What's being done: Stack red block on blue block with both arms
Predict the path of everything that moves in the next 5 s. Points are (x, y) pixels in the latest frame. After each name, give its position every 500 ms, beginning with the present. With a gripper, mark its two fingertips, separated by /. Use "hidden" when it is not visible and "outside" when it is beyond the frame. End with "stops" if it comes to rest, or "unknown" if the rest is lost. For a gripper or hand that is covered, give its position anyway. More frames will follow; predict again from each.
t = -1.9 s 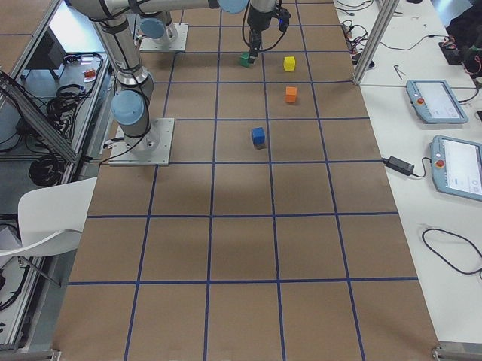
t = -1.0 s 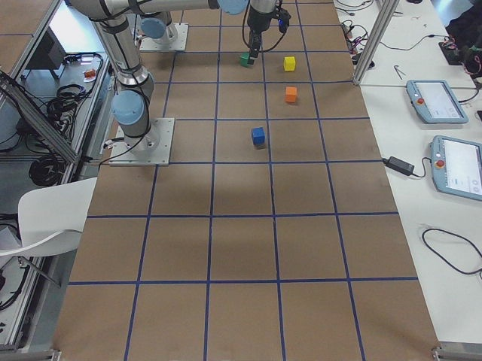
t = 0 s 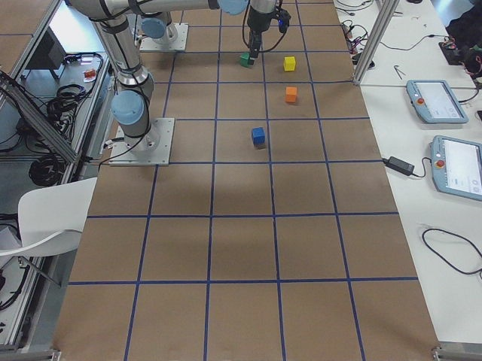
robot's left gripper: outside outside (260, 1)/(259, 9) (257, 17)/(255, 26) (255, 25)/(253, 33) (263, 26)/(262, 32) (269, 39)/(268, 45) (262, 62)/(262, 68) (262, 69)/(262, 77) (270, 44)/(270, 55) (268, 4)/(265, 15)

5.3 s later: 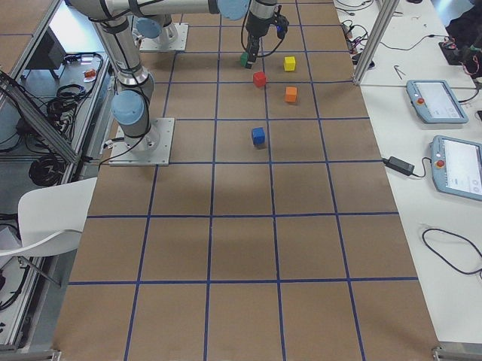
robot's right gripper: (248, 53)/(248, 68) (249, 53)/(248, 68) (250, 53)/(250, 68) (250, 57)/(249, 72) (259, 62)/(257, 77) (263, 70)/(260, 85) (261, 65)/(259, 79) (261, 64)/(258, 78) (263, 68)/(255, 80) (265, 70)/(253, 80) (265, 75)/(252, 83)

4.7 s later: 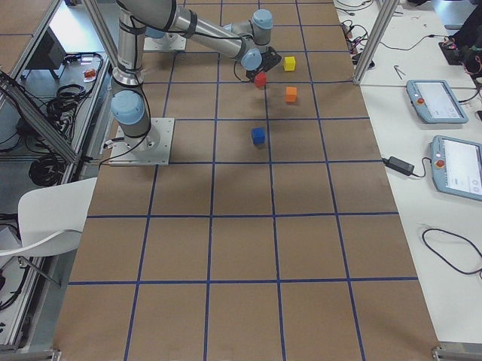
red block: (260, 80) (260, 80) (260, 80) (261, 77) (262, 75) (264, 76) (266, 80) (267, 92) (266, 112) (263, 121) (261, 124)
robot's right gripper: (265, 72)/(252, 81) (266, 74)/(253, 82) (269, 73)/(255, 81) (268, 73)/(255, 81) (264, 73)/(257, 78) (268, 67)/(261, 73) (270, 70)/(265, 77) (268, 89)/(266, 98) (266, 109)/(267, 119) (261, 115)/(264, 125) (259, 118)/(262, 128)

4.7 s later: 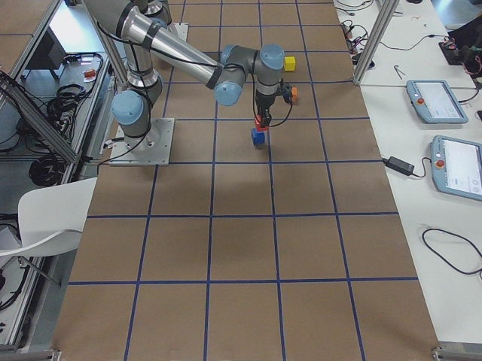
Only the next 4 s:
robot's right gripper: (260, 116)/(263, 126) (259, 118)/(262, 128) (258, 119)/(260, 129) (257, 122)/(260, 131) (258, 122)/(260, 132) (257, 122)/(260, 132) (257, 121)/(260, 132) (260, 114)/(264, 130) (262, 92)/(263, 109)

